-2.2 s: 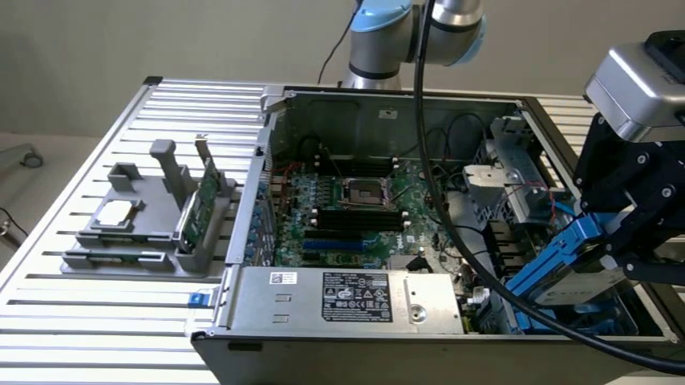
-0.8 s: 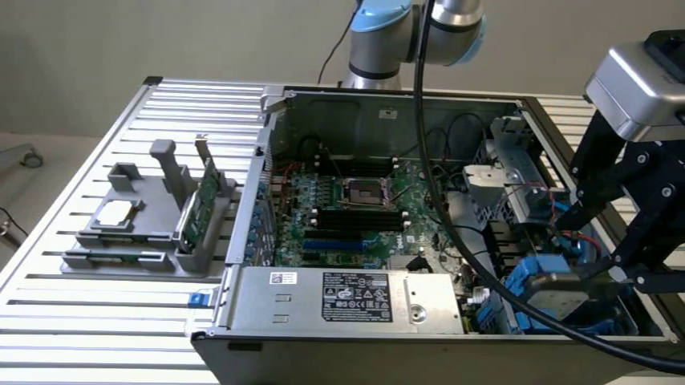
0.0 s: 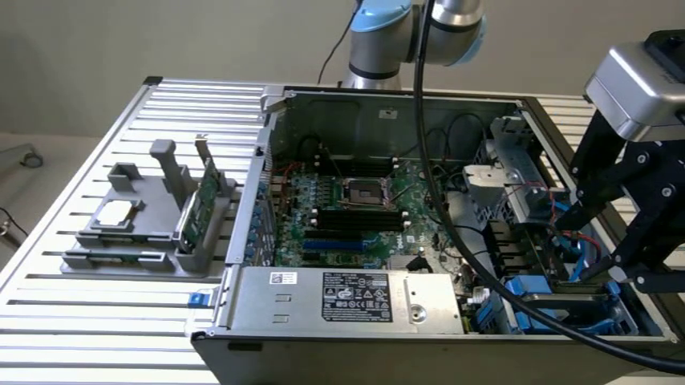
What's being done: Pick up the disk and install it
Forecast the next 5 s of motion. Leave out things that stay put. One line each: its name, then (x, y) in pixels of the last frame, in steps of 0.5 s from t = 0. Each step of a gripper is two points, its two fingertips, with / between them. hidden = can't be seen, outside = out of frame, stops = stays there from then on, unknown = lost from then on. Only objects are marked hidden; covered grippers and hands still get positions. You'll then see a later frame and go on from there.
gripper: (568, 230)/(592, 278) (571, 237)/(589, 272) (573, 251)/(580, 267) (576, 264)/(576, 265) (583, 269)/(583, 270) (586, 274)/(586, 275) (583, 278)/(583, 279) (577, 280)/(577, 280) (572, 282)/(572, 282) (567, 284)/(568, 284) (567, 286)/(567, 287)

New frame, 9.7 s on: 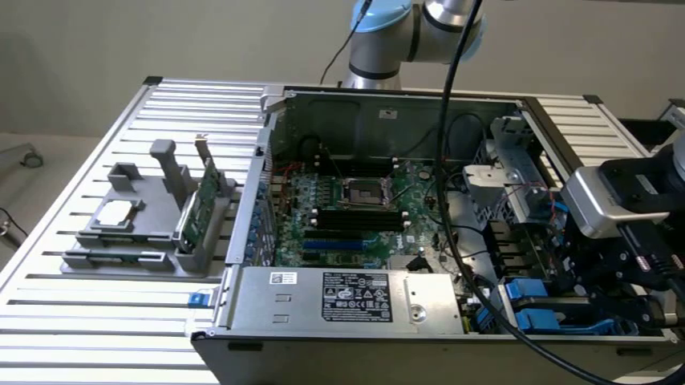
gripper: (564, 290)/(564, 290) (564, 290)/(564, 291) (563, 290)/(564, 291) (563, 291)/(563, 291) (563, 290)/(563, 291) (571, 282)/(572, 283) (581, 273)/(581, 274) (593, 261)/(594, 262) stops

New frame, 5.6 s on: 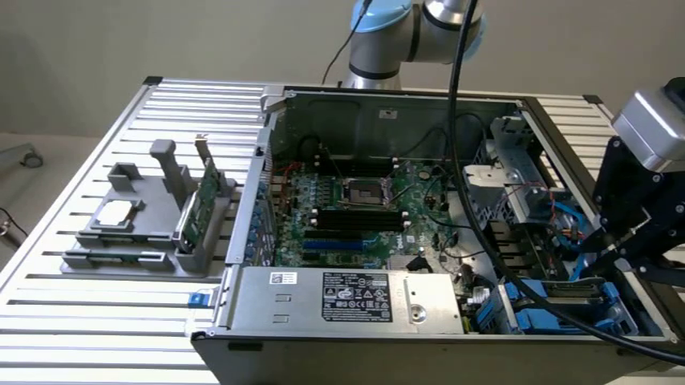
gripper: (592, 255)/(598, 265) (588, 246)/(603, 275) (588, 245)/(603, 278) (589, 248)/(600, 281) (588, 251)/(596, 283) (583, 256)/(591, 288) (583, 257)/(593, 289) (585, 255)/(597, 288) (586, 254)/(599, 286) (591, 251)/(605, 283) (590, 251)/(605, 283)

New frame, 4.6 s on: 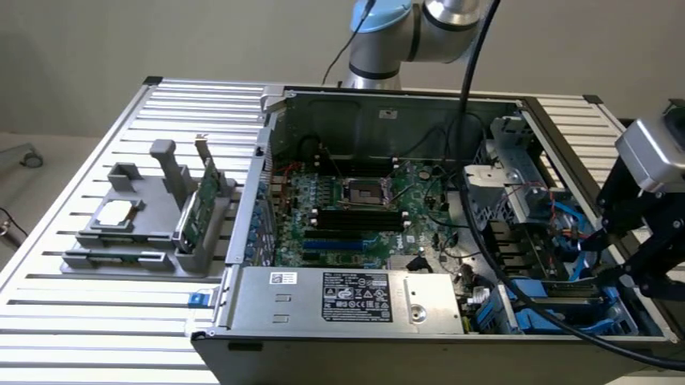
gripper: (592, 250)/(606, 282) (589, 251)/(604, 283) (583, 253)/(601, 285) (579, 254)/(598, 286) stops

